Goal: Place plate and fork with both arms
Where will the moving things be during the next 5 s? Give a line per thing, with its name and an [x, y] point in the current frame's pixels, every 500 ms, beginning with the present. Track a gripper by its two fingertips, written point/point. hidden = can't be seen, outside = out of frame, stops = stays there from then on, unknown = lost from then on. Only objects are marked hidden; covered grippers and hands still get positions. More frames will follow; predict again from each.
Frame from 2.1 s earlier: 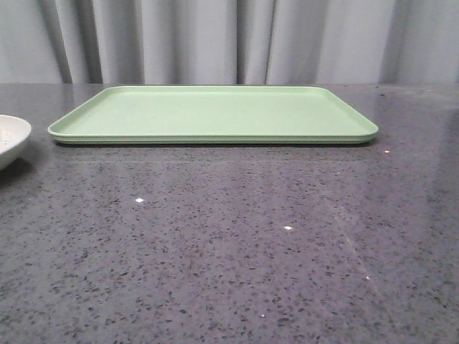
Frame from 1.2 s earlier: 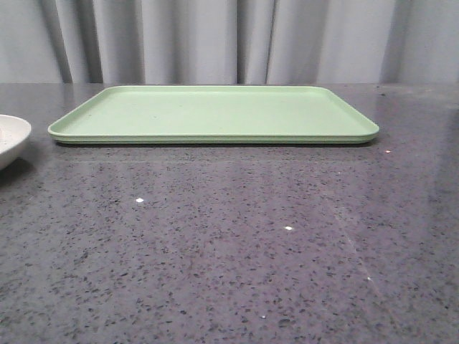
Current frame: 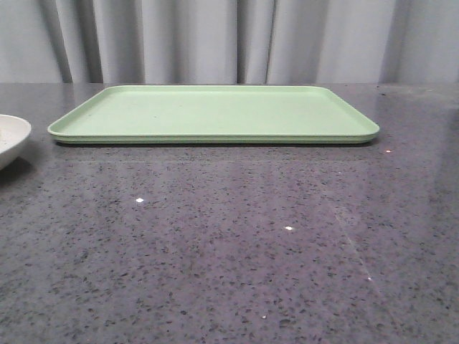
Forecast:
pale pink plate: [12, 140] [12, 140] [12, 140] [12, 140] [12, 140] [12, 140] [12, 140] [15, 141] [27, 120] [63, 85] [117, 85]
yellow fork: hidden hidden hidden hidden hidden hidden hidden hidden [13, 112] [53, 79] [119, 82]
light blue spoon: hidden hidden hidden hidden hidden hidden hidden hidden hidden [29, 63] [91, 72]
robot's left gripper: outside outside outside outside outside outside outside outside outside outside [97, 60]/[99, 59]

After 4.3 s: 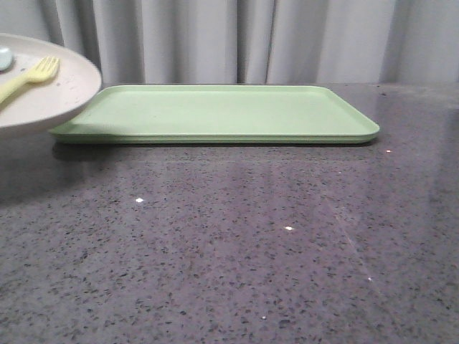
pale pink plate: [42, 85] [95, 85] [149, 86] [192, 88] [193, 96] [194, 104] stops
yellow fork: [27, 78] [93, 81] [158, 84] [210, 87] [210, 94] [210, 100] stops
light blue spoon: [4, 59] [66, 69] [128, 78] [178, 87] [178, 94] [177, 100] stops
robot's left gripper: outside [45, 49]/[47, 49] [124, 82]/[125, 81] [123, 84]/[125, 84] [124, 98]/[126, 97] [109, 101]/[128, 92] [77, 58]/[100, 49] outside outside stops
robot's right gripper: outside outside outside outside outside outside outside outside outside outside [227, 14]/[263, 19]

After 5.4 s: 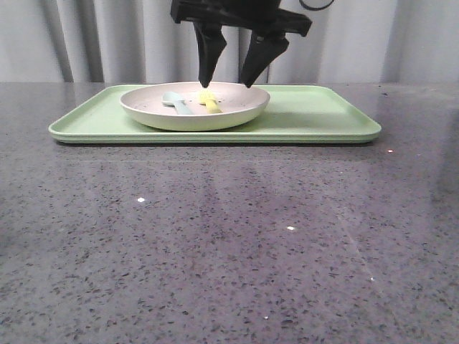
yellow fork: [210, 102] [210, 102] [212, 101] [213, 100] [224, 71] [276, 52] [304, 73] [296, 105] [288, 113] stops
robot's right gripper: [209, 80]/[243, 82] [209, 100]/[242, 102] [210, 111]/[239, 112] [221, 112]/[228, 112] [223, 78]/[230, 78] [287, 58]/[295, 59] [311, 76]/[318, 76] [305, 100]/[318, 100] [301, 92]/[324, 93] [316, 38]/[341, 41] outside

